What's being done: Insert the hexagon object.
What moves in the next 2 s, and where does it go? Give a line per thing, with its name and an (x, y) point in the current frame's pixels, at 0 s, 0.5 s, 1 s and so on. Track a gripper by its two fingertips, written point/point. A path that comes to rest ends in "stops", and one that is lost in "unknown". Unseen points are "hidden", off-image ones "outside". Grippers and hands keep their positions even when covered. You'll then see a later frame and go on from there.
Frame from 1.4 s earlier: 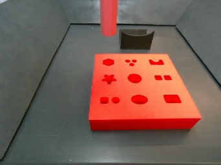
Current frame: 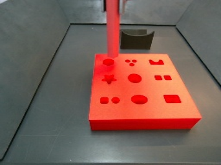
red hexagonal peg: (113, 25) (112, 31) (109, 35) (108, 41) (108, 51)
robot gripper: (104, 11)/(122, 13) (103, 18)/(120, 21) (101, 23)/(116, 26) (100, 29)/(115, 32) (100, 39)/(115, 42)

